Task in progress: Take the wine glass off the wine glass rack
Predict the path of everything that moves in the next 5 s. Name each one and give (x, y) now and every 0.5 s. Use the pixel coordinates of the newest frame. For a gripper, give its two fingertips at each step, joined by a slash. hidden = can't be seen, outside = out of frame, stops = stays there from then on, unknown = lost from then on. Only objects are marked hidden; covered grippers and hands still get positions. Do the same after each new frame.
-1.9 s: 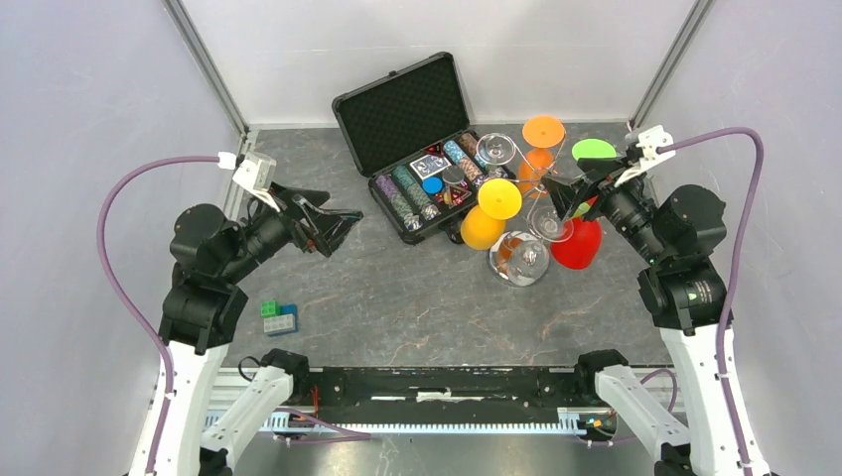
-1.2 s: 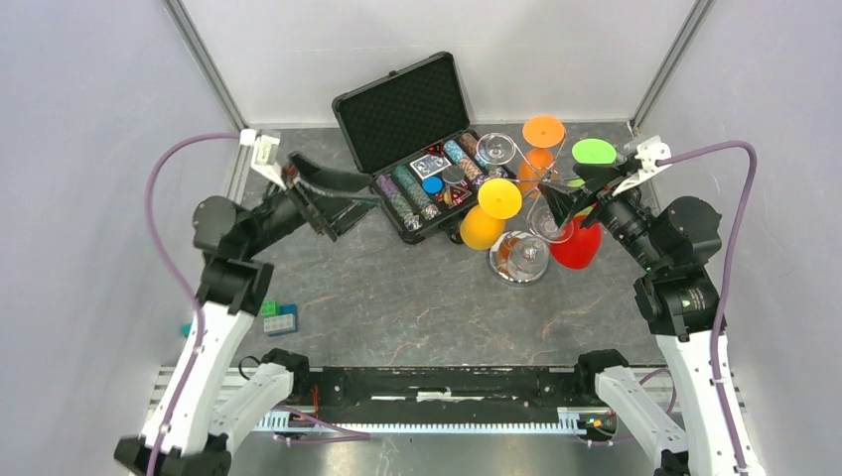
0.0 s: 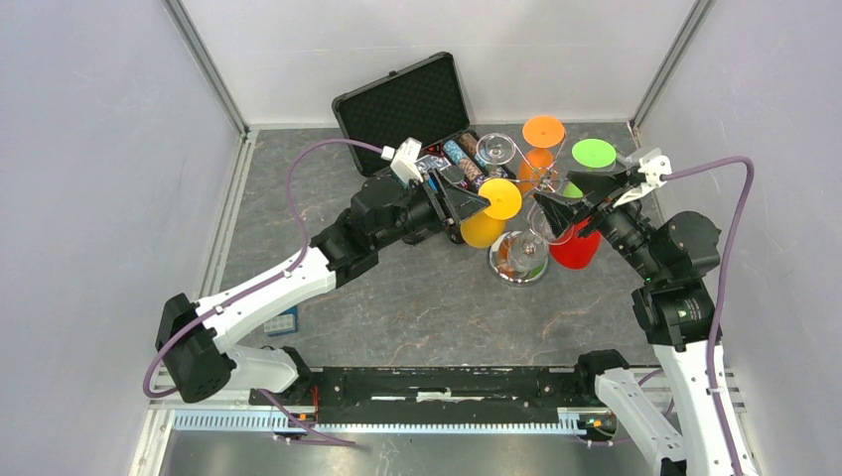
yellow plastic wine glass: (491, 214) (495, 209) (483, 207) (483, 191) (496, 198) (498, 215) (470, 229) (442, 194) (428, 153) (426, 138) (422, 128)
robot's left gripper: (476, 205)/(487, 200) (485, 201)/(486, 201) (482, 199)/(482, 199) (481, 182)/(481, 182) (496, 186)/(496, 186) (496, 203)/(496, 203) (454, 223)/(454, 223) (413, 199)/(413, 199) (390, 154)/(390, 154) (386, 137)/(386, 137) (381, 133)/(381, 133)
robot's right gripper: (537, 190)/(567, 172) (536, 191)/(567, 173) (541, 189)/(572, 172) (540, 188)/(571, 172) (542, 190)/(574, 173) (535, 201)/(568, 176) (519, 204)/(541, 171) (479, 204)/(488, 165) (478, 202)/(471, 149) (484, 188)/(478, 148) (485, 186)/(477, 133)

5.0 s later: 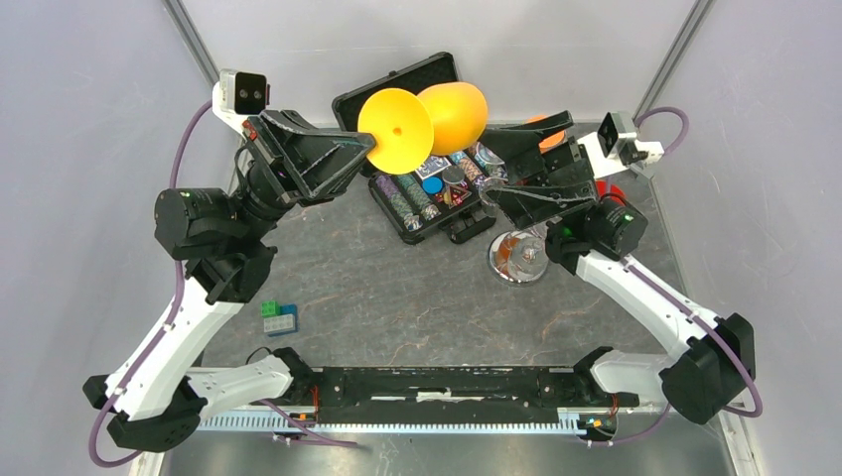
yellow plastic wine glass: (422, 128) (411, 117) (424, 136) (428, 136) (432, 142) (401, 121) (355, 193) hidden hidden (426, 263) (426, 263)
robot's left gripper: (381, 133)/(381, 133) (372, 130)/(372, 130) (362, 137)/(362, 137) (372, 135)/(372, 135) (361, 133)/(361, 133) (331, 177)/(320, 166) (230, 217)/(257, 191) (225, 225)/(261, 203) (215, 238)/(253, 219) (228, 234)/(267, 218) (241, 230)/(282, 217)
robot's right gripper: (485, 186)/(476, 133) (473, 170)/(463, 115) (469, 169)/(461, 114) (461, 173)/(454, 149) (468, 182)/(468, 182) (426, 158)/(426, 158) (364, 208)/(364, 208) (412, 253)/(412, 253) (416, 266)/(416, 266) (426, 274)/(427, 269) (410, 264)/(416, 243)

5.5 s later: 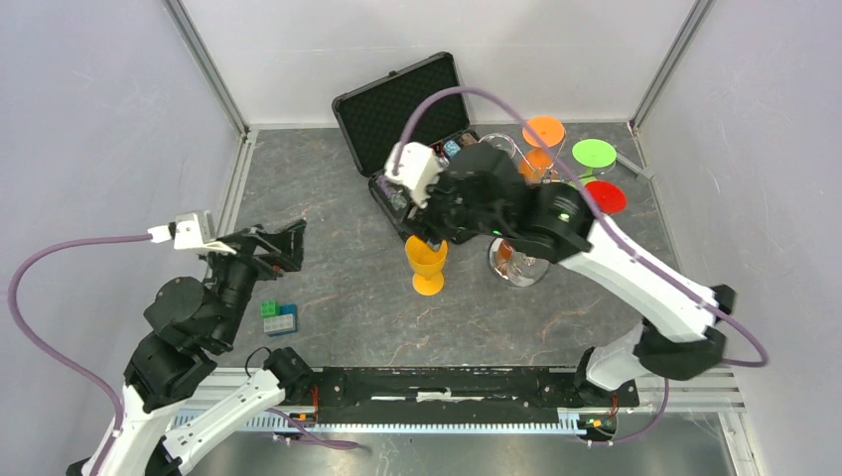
robot's left gripper: (265, 224)/(305, 219) (414, 228)/(436, 232) (507, 242)/(530, 243) (539, 238)/(560, 235) (535, 231)/(551, 228) (536, 234)/(546, 233) (536, 233)/(547, 231) (530, 223)/(538, 222) (525, 196)/(541, 195) (530, 217)/(543, 217) (522, 216)/(543, 218)
robot's right gripper: (406, 224)/(421, 193) (499, 177)/(530, 163) (572, 176)/(598, 174) (595, 176)/(614, 174) (584, 184)/(598, 182) (582, 190)/(594, 187) (580, 191)/(592, 188) (577, 193)/(589, 190) (573, 194)/(585, 191) stops

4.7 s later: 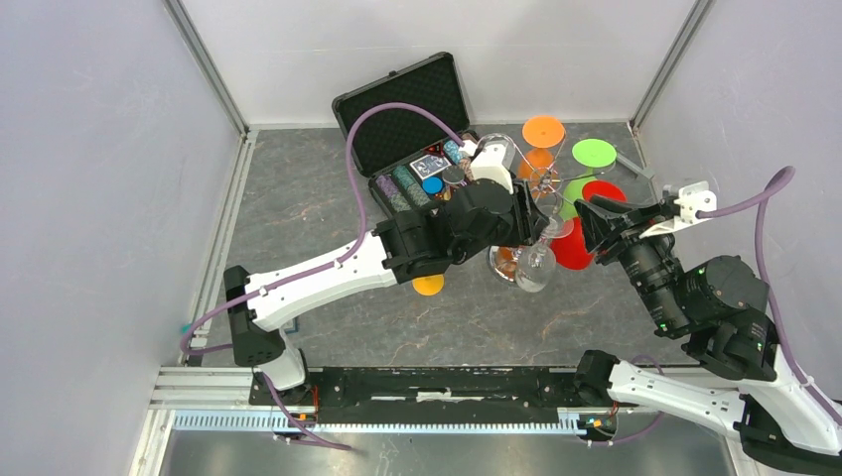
clear wine glass: (543, 246) (540, 239) (539, 241) (542, 247) (539, 239) (537, 237) (537, 240) (536, 241) (532, 240) (528, 235) (532, 228)
robot's left gripper: (526, 218)/(546, 219) (518, 210)/(535, 211) (522, 209)/(540, 209) (532, 217)/(544, 218) (539, 221)/(551, 219) (537, 222)/(545, 220) (536, 217)/(543, 215) (545, 217)/(545, 217) (534, 216)/(534, 216) (525, 202)/(525, 202) (544, 200)/(544, 200)
robot's right gripper: (574, 197)/(586, 194) (569, 200)/(581, 196) (567, 200)/(580, 196) (566, 201)/(578, 197) (564, 202)/(577, 198) (557, 203)/(569, 199) (556, 203)/(568, 199) (556, 203)/(568, 199) (556, 202)/(568, 198) (554, 202)/(567, 198) (560, 204)/(574, 199)

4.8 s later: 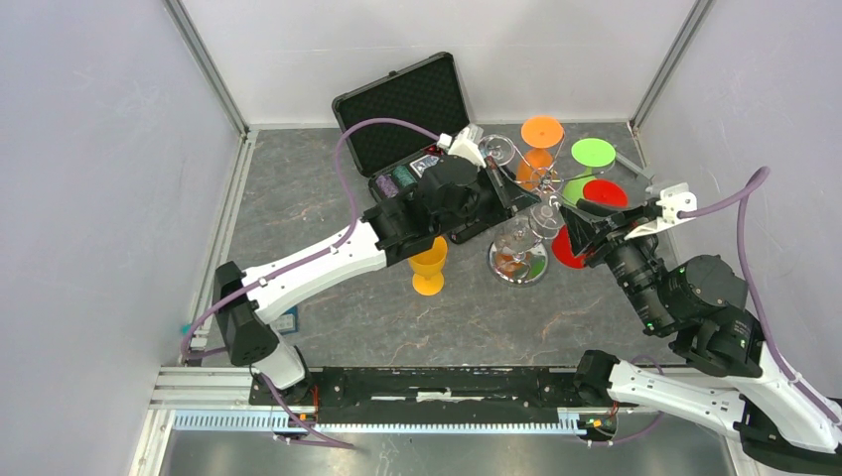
clear wine glass: (530, 227) (535, 230) (536, 248) (526, 266) (498, 263) (464, 252) (449, 249) (449, 248) (451, 247) (457, 243) (491, 220)
robot's left gripper: (537, 198)/(537, 198) (555, 203)/(555, 203) (572, 223)/(572, 223) (545, 245)/(545, 245) (487, 237)/(487, 237) (456, 223)/(456, 223) (440, 221)/(440, 221) (438, 220)/(438, 220) (440, 220)/(440, 220) (435, 222)/(437, 214) (398, 228)/(408, 219)
robot's right gripper: (559, 203)/(572, 198) (560, 204)/(577, 199) (546, 211)/(581, 198) (533, 225)/(570, 195) (506, 243)/(536, 204) (476, 276)/(498, 229) (460, 280)/(472, 245) (439, 267)/(451, 236) (437, 247)/(442, 235) (439, 235)/(439, 235) (507, 191)/(507, 191)

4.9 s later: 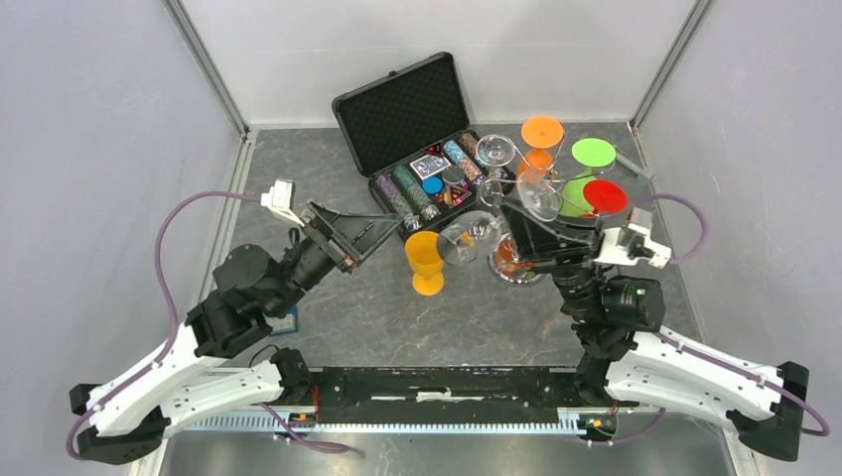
clear wine glass: (496, 222) (469, 210) (468, 208) (470, 207) (470, 204) (461, 196) (428, 163) (347, 178) hidden (372, 260) (374, 264)
robot's left gripper: (394, 227)/(402, 215) (418, 236)/(421, 236) (419, 231)/(415, 234) (431, 227)/(430, 228) (430, 228)/(430, 228) (419, 216)/(419, 216) (402, 180)/(402, 180) (342, 190)/(343, 190) (346, 240)/(346, 240) (377, 264)/(378, 264) (384, 272)/(385, 272)
robot's right gripper: (501, 198)/(501, 198) (483, 179)/(483, 179) (493, 173)/(493, 173) (498, 175)/(498, 175) (499, 178)/(498, 175) (489, 186)/(488, 175) (474, 183)/(475, 170) (434, 178)/(453, 163) (478, 162)/(520, 144) (553, 165)/(599, 154) (566, 158)/(616, 151)

